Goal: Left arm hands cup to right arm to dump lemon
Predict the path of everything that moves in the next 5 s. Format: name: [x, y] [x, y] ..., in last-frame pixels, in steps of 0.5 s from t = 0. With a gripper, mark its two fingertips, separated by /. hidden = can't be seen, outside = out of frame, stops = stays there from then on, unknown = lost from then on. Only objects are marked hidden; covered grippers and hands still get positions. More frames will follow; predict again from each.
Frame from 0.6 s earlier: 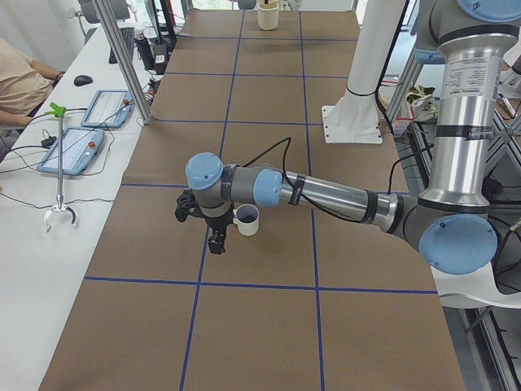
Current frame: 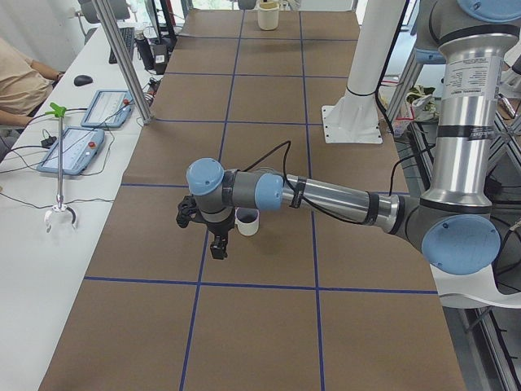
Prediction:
robot's left gripper: [224, 255]/[231, 229] [221, 253]/[229, 227] [219, 264]/[226, 237] [229, 276]/[234, 248] [229, 274]/[234, 246] [232, 265]/[236, 237] stops

